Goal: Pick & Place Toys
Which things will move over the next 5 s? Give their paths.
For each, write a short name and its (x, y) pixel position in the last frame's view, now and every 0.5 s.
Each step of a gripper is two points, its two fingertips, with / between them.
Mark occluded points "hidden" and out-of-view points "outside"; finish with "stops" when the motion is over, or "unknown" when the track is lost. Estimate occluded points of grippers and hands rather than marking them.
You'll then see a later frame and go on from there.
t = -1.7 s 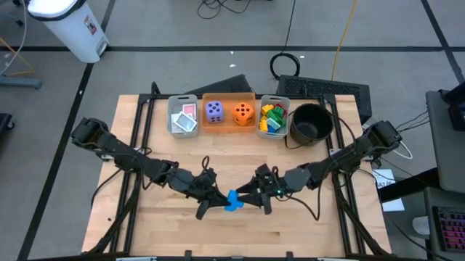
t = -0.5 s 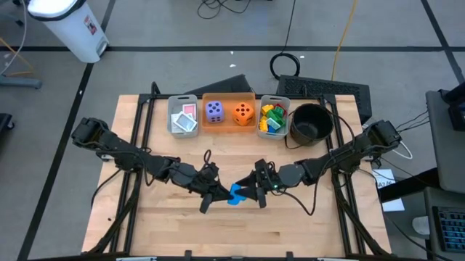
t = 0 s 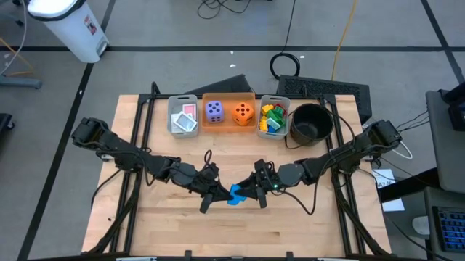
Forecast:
blue toy block: (236, 194) (235, 191) (239, 167) (247, 130) (256, 103) (267, 115) (274, 124) (275, 128) stops
robot's left gripper: (234, 198)/(234, 199) (235, 196)/(235, 199) (229, 175)/(228, 180) (218, 126)/(218, 131) (213, 115)/(212, 119) (210, 107)/(211, 110) (210, 105)/(210, 108) (209, 108)/(210, 112) (209, 111)/(210, 114) (209, 111)/(210, 114) (189, 88)/(189, 92)
robot's right gripper: (234, 191)/(235, 187) (234, 190)/(234, 186) (233, 172)/(234, 168) (249, 122)/(251, 119) (255, 100)/(258, 98) (261, 112)/(265, 109) (271, 122)/(274, 119) (274, 123)/(277, 119) (273, 126)/(276, 122) (271, 127)/(278, 120) (262, 101)/(269, 95)

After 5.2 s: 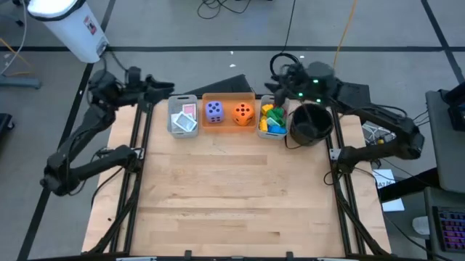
black bucket: (311, 125) (311, 125) (311, 125) (311, 125) (311, 125) (311, 125) (311, 125) (311, 125) (310, 130) (309, 137) (309, 137)
robot's left gripper: (176, 85)/(175, 89) (151, 84)/(154, 87) (173, 101)/(175, 104) (171, 109)/(174, 112) (162, 110)/(165, 112) (171, 115)/(174, 117) stops
robot's right gripper: (264, 85)/(270, 79) (275, 87)/(279, 81) (265, 108)/(270, 101) (281, 116)/(285, 111) (288, 121)/(291, 117) (289, 123)/(292, 120) (289, 125)/(289, 125) (284, 137)/(284, 137) (285, 140)/(285, 140) (287, 141)/(287, 141) (287, 145)/(287, 145)

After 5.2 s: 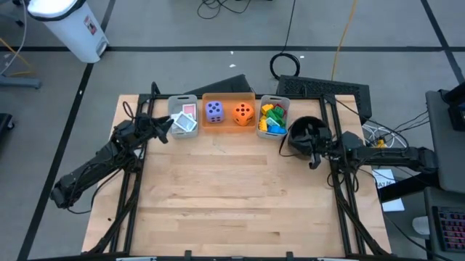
robot's left gripper: (171, 117)/(175, 120) (171, 117)/(175, 120) (173, 119)/(176, 122) (178, 127)/(179, 132) (179, 132)/(181, 138) stops
robot's right gripper: (287, 145)/(287, 145) (287, 145)/(287, 145) (289, 144)/(289, 144) (298, 140)/(298, 140) (304, 138)/(304, 138) stops

